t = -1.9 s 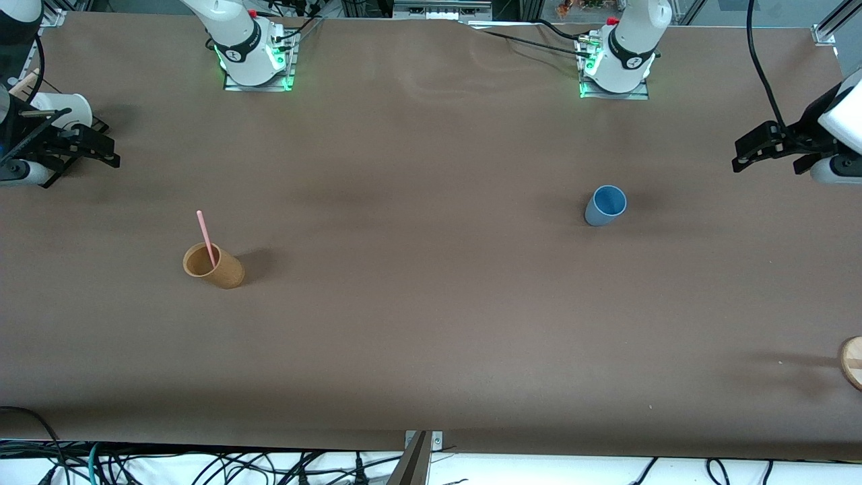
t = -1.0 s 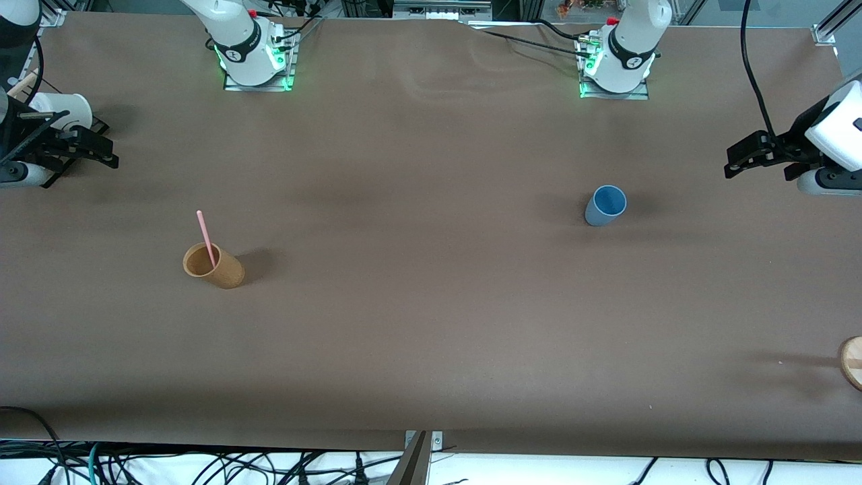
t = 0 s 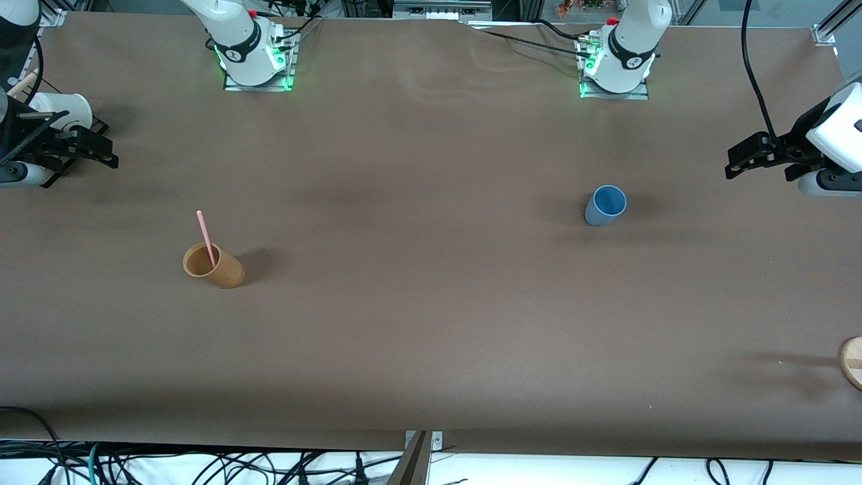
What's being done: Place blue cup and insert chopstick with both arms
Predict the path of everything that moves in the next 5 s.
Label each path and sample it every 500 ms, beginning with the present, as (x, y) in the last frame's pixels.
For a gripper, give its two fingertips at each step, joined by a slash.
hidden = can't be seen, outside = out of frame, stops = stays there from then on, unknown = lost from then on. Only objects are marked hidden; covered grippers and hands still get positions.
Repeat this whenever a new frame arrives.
robot's left gripper: (729, 173)/(784, 175) (729, 173)/(784, 175) (725, 176)/(780, 178) (692, 185)/(743, 190) (656, 207)/(700, 212) (633, 208)/(672, 212) (625, 200)/(662, 204) (619, 199)/(654, 201) (611, 199)/(646, 201) (608, 202)/(637, 203) (619, 204)/(622, 204)

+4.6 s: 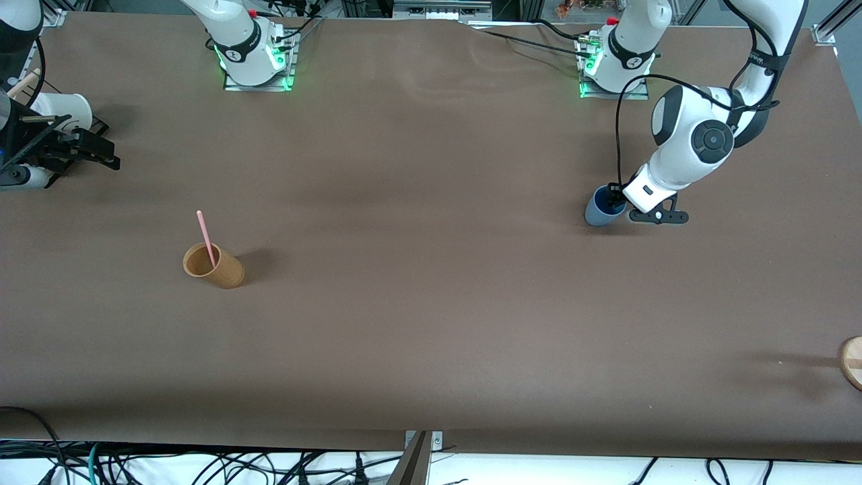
blue cup: (606, 205) (591, 209) (576, 214) (539, 224) hidden hidden hidden (400, 237) stops
robot's left gripper: (609, 202)/(635, 203) (620, 204)/(622, 204) (608, 211)/(610, 211) (539, 224)/(542, 224) (452, 227)/(455, 227) (418, 231)/(420, 230) (412, 235)/(422, 233) (402, 239)/(437, 232) (455, 261)/(499, 254) (575, 257)/(624, 256) (690, 241)/(741, 242)
robot's right gripper: (65, 168)/(116, 165) (65, 168)/(116, 165) (68, 167)/(119, 164) (72, 168)/(122, 165) (72, 168)/(122, 165) (72, 168)/(122, 165) (71, 168)/(121, 165) (71, 168)/(121, 165) (72, 168)/(122, 165) (83, 174)/(132, 171) (87, 172)/(135, 171)

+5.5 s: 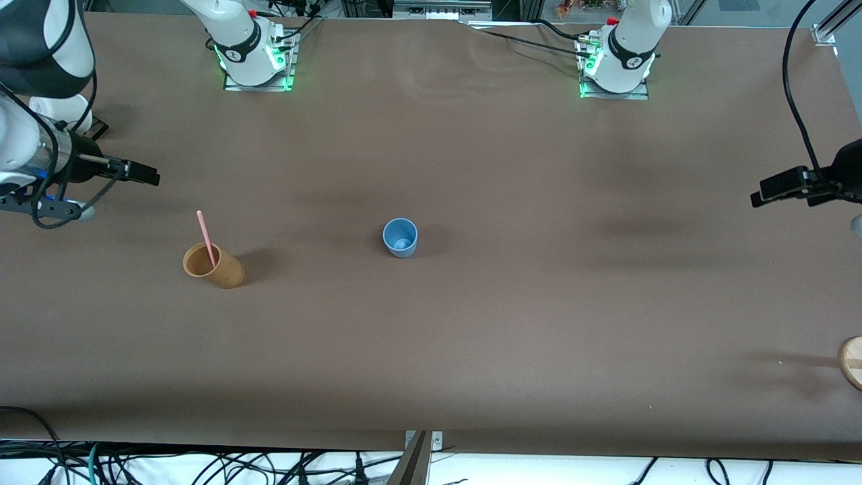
pink chopstick: (209, 244) (209, 244) (209, 244) (209, 244) (208, 243) (208, 243) (199, 233) (197, 206) (287, 199) (372, 192) (385, 202)
robot's left gripper: (754, 200)/(806, 199) (744, 180)/(796, 184) (731, 169)/(784, 175) (718, 168)/(772, 175) (718, 172)/(771, 179) stops
robot's right gripper: (110, 173)/(156, 181) (137, 195)/(177, 206) (150, 208)/(188, 221) (186, 226)/(216, 237) (198, 227)/(217, 234) (207, 229)/(210, 231) (195, 213)/(199, 214) (192, 187)/(196, 188) (280, 179)/(284, 179) (367, 171)/(371, 171) (378, 183)/(382, 183)

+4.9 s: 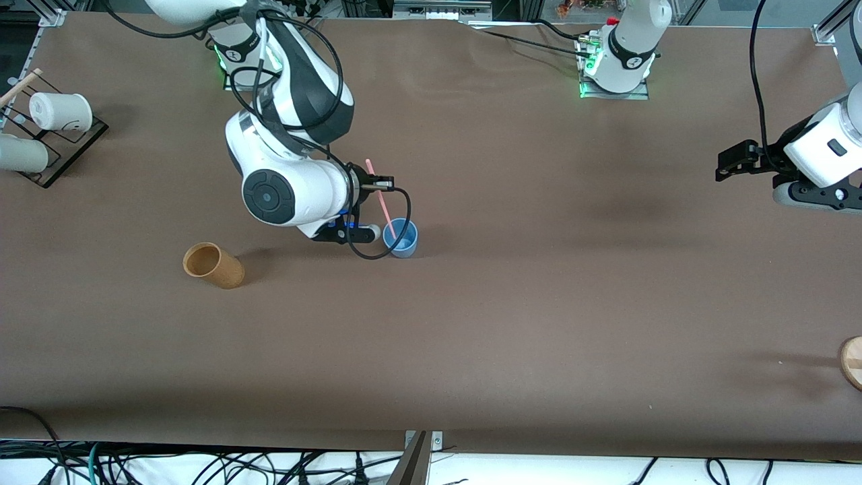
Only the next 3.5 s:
pink chopstick: (382, 201) (397, 209) (396, 214) (392, 216) stops
robot's right gripper: (376, 181)/(380, 181) (392, 192)/(396, 192) (388, 201)/(393, 201) (359, 211)/(390, 213) (271, 224)/(315, 227) (176, 201)/(226, 204) (106, 196)/(156, 194) (80, 173)/(130, 173)

